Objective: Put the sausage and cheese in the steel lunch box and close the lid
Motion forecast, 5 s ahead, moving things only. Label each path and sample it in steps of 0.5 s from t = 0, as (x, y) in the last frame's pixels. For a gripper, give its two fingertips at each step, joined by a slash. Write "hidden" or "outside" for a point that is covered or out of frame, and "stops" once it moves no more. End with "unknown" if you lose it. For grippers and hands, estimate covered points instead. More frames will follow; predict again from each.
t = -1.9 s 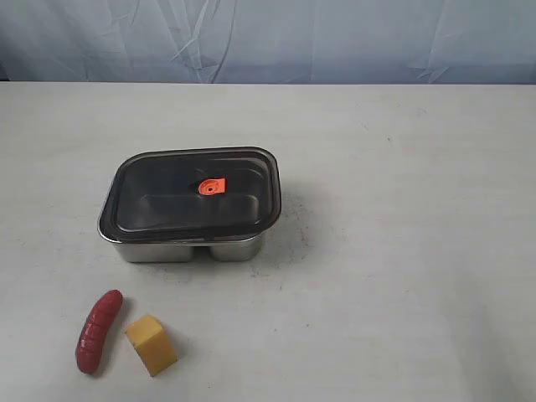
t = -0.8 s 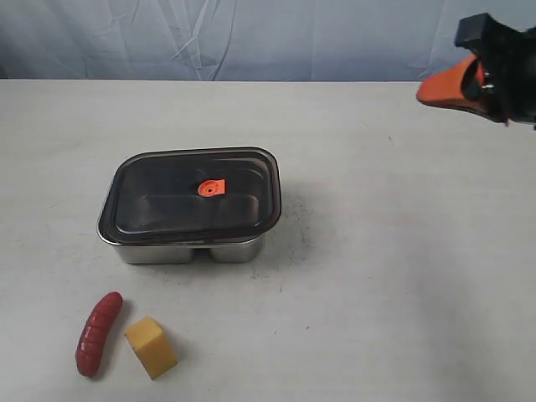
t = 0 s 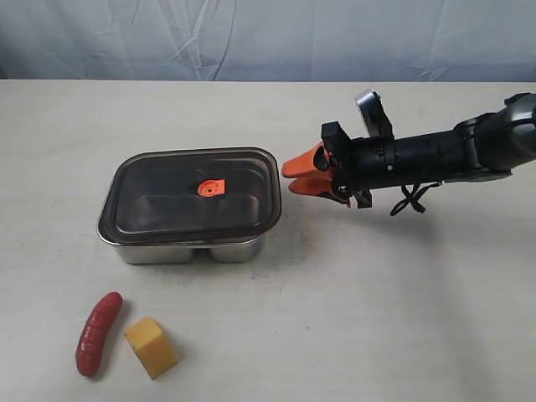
translucent lid with orange valve: (193, 195) (193, 195) (193, 195) (193, 195) (192, 196) (191, 195) (185, 192) (179, 178) (233, 115) (369, 86) (408, 118)
robot's right gripper: (282, 169)/(293, 186) (282, 124)/(295, 141) (267, 147)/(281, 162) (260, 150)/(273, 165) (260, 157)/(269, 169) (263, 161)/(266, 165) (259, 158)/(261, 162) (255, 132)/(257, 136) (296, 69)/(297, 73) (426, 13)/(431, 13) (420, 73)/(424, 67)

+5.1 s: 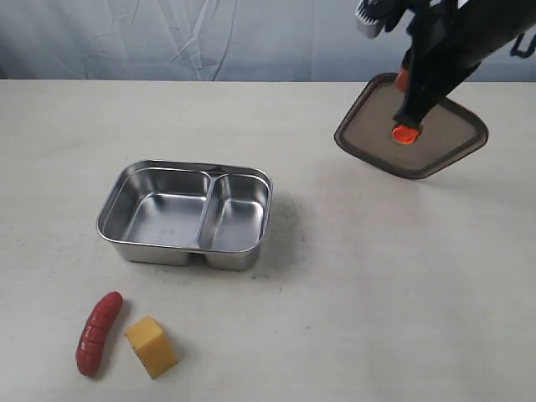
translucent lid with orange valve: (410, 126) (381, 219) (350, 254) stops
robot's left gripper: outside outside outside outside outside outside outside outside outside (72, 260)/(72, 260) (68, 314)/(100, 314)
robot's right gripper: (406, 86)/(409, 80) (342, 232)/(343, 230) (300, 309)/(305, 294) (262, 332)/(285, 294) (148, 330)/(182, 286) (154, 317)/(172, 294) (275, 174)/(276, 173) (460, 173)/(460, 173) (464, 218)/(464, 218) (476, 219)/(476, 219) (479, 220)/(479, 220)

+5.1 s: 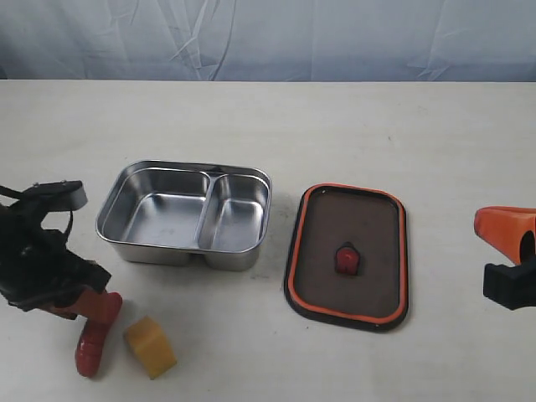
red sausage: (98, 333) (98, 334) (97, 335) (100, 313) (128, 206) (153, 204) (158, 215) (146, 218) stops
robot's left gripper: (80, 314)/(112, 318) (83, 313)/(117, 321) (93, 333)/(119, 338) (89, 319)/(114, 325) (125, 199)/(150, 203) (152, 195)/(175, 200) (147, 196)/(174, 203) (142, 205)/(142, 205) (132, 288)/(134, 298) (155, 303)/(111, 355) (175, 308)/(125, 357)

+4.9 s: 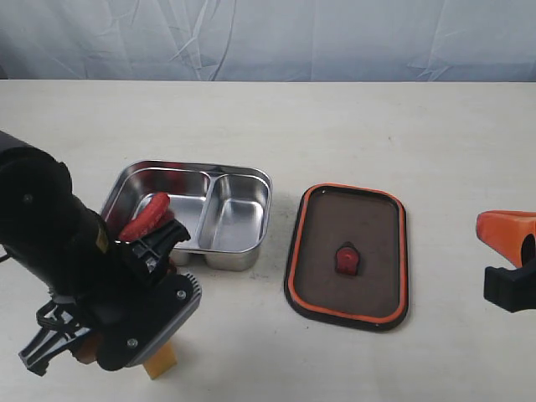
yellow cheese wedge: (151, 347) hidden hidden hidden (240, 170) (235, 205) (231, 233) stops
robot's left gripper: (175, 301)/(126, 350) (177, 326)/(130, 371) (176, 333)/(146, 362) (248, 183)/(251, 223) (241, 160)/(259, 185) (246, 183)/(263, 206) (241, 188)/(263, 215) (234, 153)/(235, 153) (166, 150)/(167, 151) (113, 192)/(113, 192) (104, 199)/(104, 200)
robot's right gripper: (481, 224)/(481, 224) (481, 224)/(481, 224) (481, 224)/(481, 224) (481, 224)/(481, 224) (482, 226)/(482, 226) (485, 230)/(485, 230) (485, 231)/(485, 231) (498, 237)/(498, 237) (524, 213)/(524, 213) (455, 188)/(455, 188) (412, 224)/(446, 224)

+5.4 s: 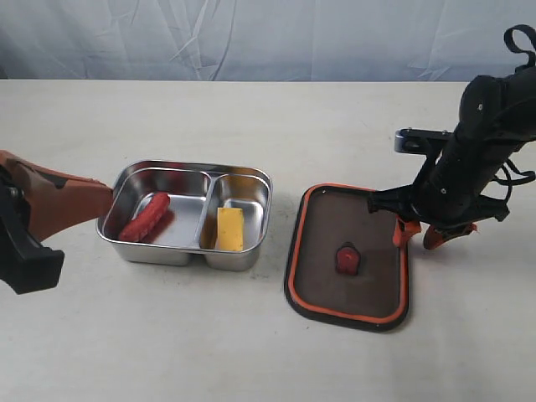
translucent lid with orange valve: (348, 255) (359, 259) (362, 231) (353, 200) (312, 190) (279, 199) (265, 199) (252, 197) (234, 186) (204, 140) (176, 124)
robot's left gripper: (104, 199)/(104, 200) (104, 200)/(105, 200) (112, 197)/(137, 206) (154, 193)/(189, 188) (194, 183)/(227, 175) (199, 178)/(231, 172) (196, 173)/(229, 168) (204, 182)/(229, 177) (209, 188)/(218, 187) (172, 120)/(181, 129) (124, 97)/(129, 112)
robot's right gripper: (395, 242)/(427, 244) (394, 250)/(403, 250) (403, 228)/(414, 228) (399, 177)/(410, 177) (356, 172)/(366, 173) (327, 176)/(337, 177) (316, 176)/(326, 177) (298, 175)/(307, 176) (291, 177)/(316, 178) (352, 111)/(383, 109) (367, 96)/(399, 95)

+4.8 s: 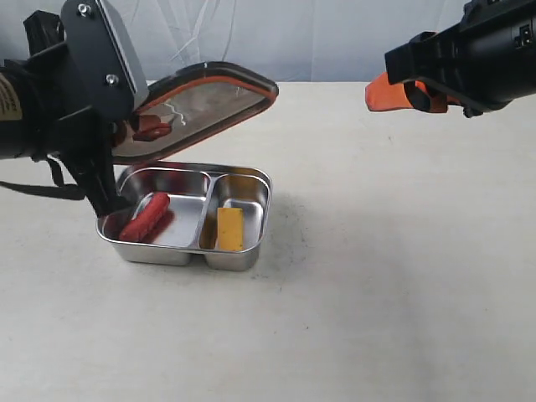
translucent lid with orange valve: (186, 113) (161, 141) (162, 158) (176, 175) (180, 184) (180, 192) (179, 201) (178, 211) (178, 216) stops
steel two-compartment lunch box: (185, 214) (185, 214) (185, 214) (185, 214) (185, 214) (184, 216) (182, 219) (181, 223) (180, 226) (179, 229) (179, 231)
robot's left gripper: (149, 106)/(154, 121) (137, 124)/(139, 138) (169, 139)/(171, 152) (186, 169)/(186, 181) (189, 187)/(190, 198) (189, 201)/(192, 234) (179, 208)/(182, 242) (183, 204)/(186, 252) (185, 204)/(188, 254) (180, 205)/(183, 256) (165, 236)/(176, 291)
robot's right gripper: (367, 96)/(399, 94) (367, 98)/(399, 97) (371, 109)/(403, 106) (373, 112)/(405, 108) (374, 115)/(406, 111) (374, 116)/(406, 112) stops

